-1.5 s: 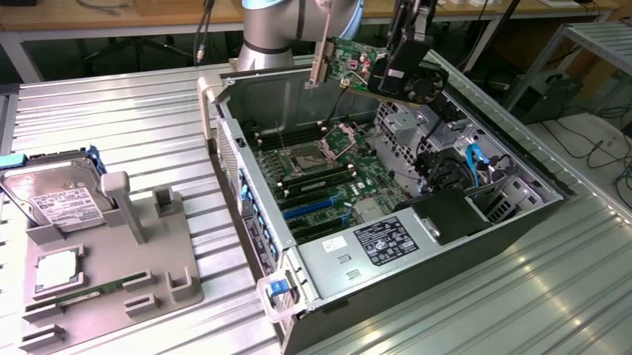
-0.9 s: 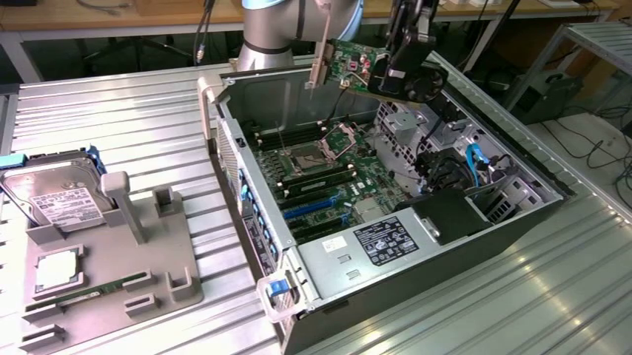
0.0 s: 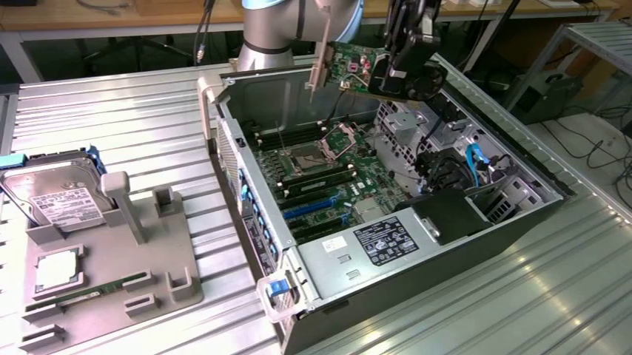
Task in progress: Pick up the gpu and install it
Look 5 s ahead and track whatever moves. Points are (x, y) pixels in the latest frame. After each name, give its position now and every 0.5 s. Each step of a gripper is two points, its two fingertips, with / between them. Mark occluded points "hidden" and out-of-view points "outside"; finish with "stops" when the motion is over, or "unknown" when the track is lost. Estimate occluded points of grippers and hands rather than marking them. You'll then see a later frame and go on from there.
green graphics card: (377, 72) (377, 73) (377, 74) (376, 75) (376, 77) (375, 79) (375, 82) (374, 84) (373, 87) stops
gripper: (387, 81)/(389, 89) (386, 81)/(389, 89) (386, 80)/(390, 89) (385, 80)/(390, 89) (384, 80)/(390, 89) (383, 82)/(390, 90) (381, 86)/(388, 95) (380, 88)/(387, 96) (379, 89)/(387, 97) stops

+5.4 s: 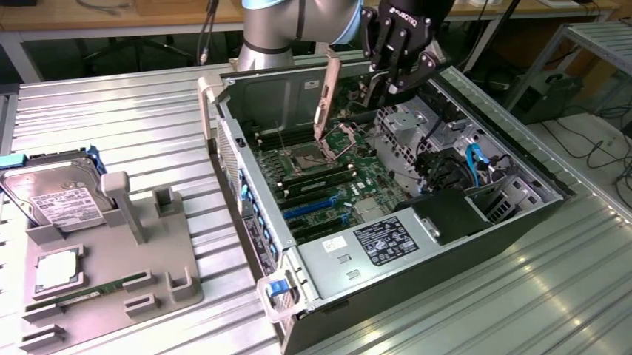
green graphics card: (371, 93) (368, 96) (363, 101) (361, 106) (349, 123) (332, 149) (327, 161) (323, 174) stops
gripper: (375, 94)/(384, 102) (374, 100)/(381, 109) (371, 104)/(378, 112) (369, 108)/(375, 117) (363, 118)/(370, 126) (344, 146)/(350, 154) (334, 170)/(339, 179) (335, 175)/(340, 184) stops

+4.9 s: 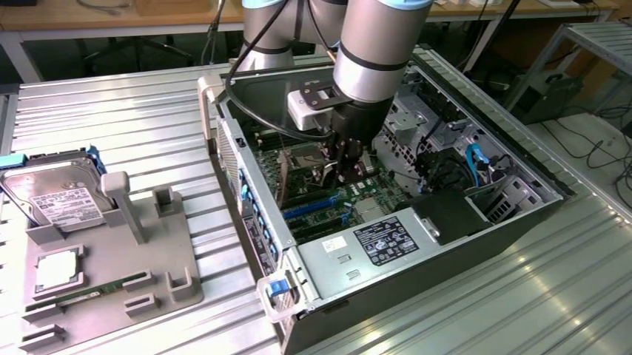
green graphics card: (321, 174) (320, 175) (318, 177) (316, 180) (315, 182) (314, 183) (312, 185) stops
gripper: (333, 176)/(338, 184) (332, 176)/(337, 185) (331, 179)/(336, 188) (328, 181)/(333, 190) (326, 183)/(330, 192) (322, 187)/(327, 195) stops

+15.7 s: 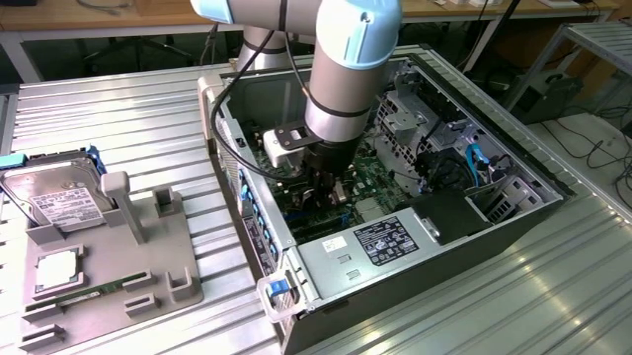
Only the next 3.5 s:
gripper: (313, 200)/(317, 209) (312, 202)/(317, 211) (312, 202)/(316, 211) (311, 198)/(319, 213) (313, 189)/(321, 205) (316, 179)/(324, 194) (318, 172)/(327, 187) (318, 173)/(326, 186)

